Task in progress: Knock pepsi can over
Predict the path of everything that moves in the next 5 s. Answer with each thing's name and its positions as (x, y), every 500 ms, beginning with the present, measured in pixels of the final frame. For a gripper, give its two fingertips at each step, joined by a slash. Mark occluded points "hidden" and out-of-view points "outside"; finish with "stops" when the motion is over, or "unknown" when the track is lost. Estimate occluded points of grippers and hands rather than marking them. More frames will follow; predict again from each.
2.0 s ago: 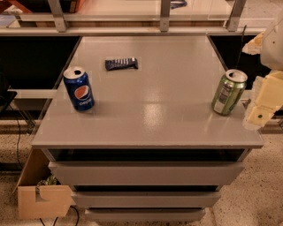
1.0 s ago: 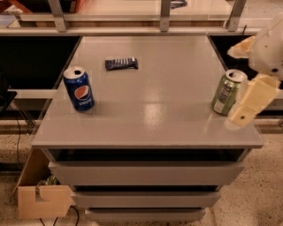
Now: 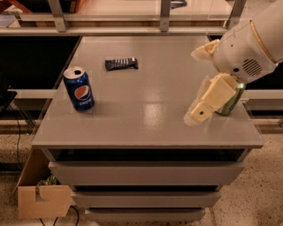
robot gripper: (189, 121)/(193, 55) (169, 109)/(177, 47) (138, 99)/(155, 44) (111, 97)/(139, 48) (91, 102)/(128, 63) (82, 103)/(123, 68) (74, 101)/(119, 66) (64, 100)/(110, 63) (55, 99)/(101, 60) (51, 102)/(96, 63) (47, 104)/(91, 65)

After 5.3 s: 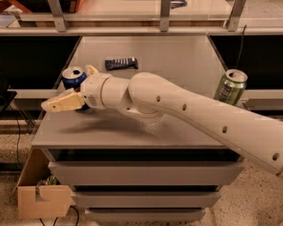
blue Pepsi can: (77, 89) (77, 89) (78, 89) (85, 87) (94, 81) (104, 73) (107, 70) (106, 72) (103, 75) (99, 80) (97, 86)
robot gripper: (44, 106)/(88, 67) (48, 101)/(80, 71) (54, 97)/(76, 76) (64, 94)/(84, 74) (75, 90)/(93, 67) (86, 84)/(102, 58) (94, 86)/(103, 56) (98, 91)/(100, 58) (99, 96)/(95, 62) (100, 100)/(91, 67) (100, 105)/(90, 73)

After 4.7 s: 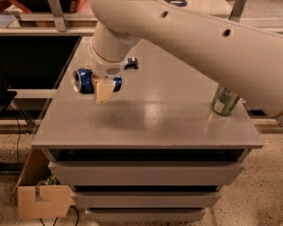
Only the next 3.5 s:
blue Pepsi can: (97, 82) (96, 87) (95, 93) (95, 96) (95, 97) (94, 98) (91, 104) (92, 105)
robot gripper: (100, 102)/(90, 69) (100, 107)/(90, 76) (101, 113)/(90, 83) (101, 116)/(89, 87) (101, 116)/(90, 87) (104, 117)/(88, 84) (110, 125)/(83, 75) (111, 124)/(84, 73)

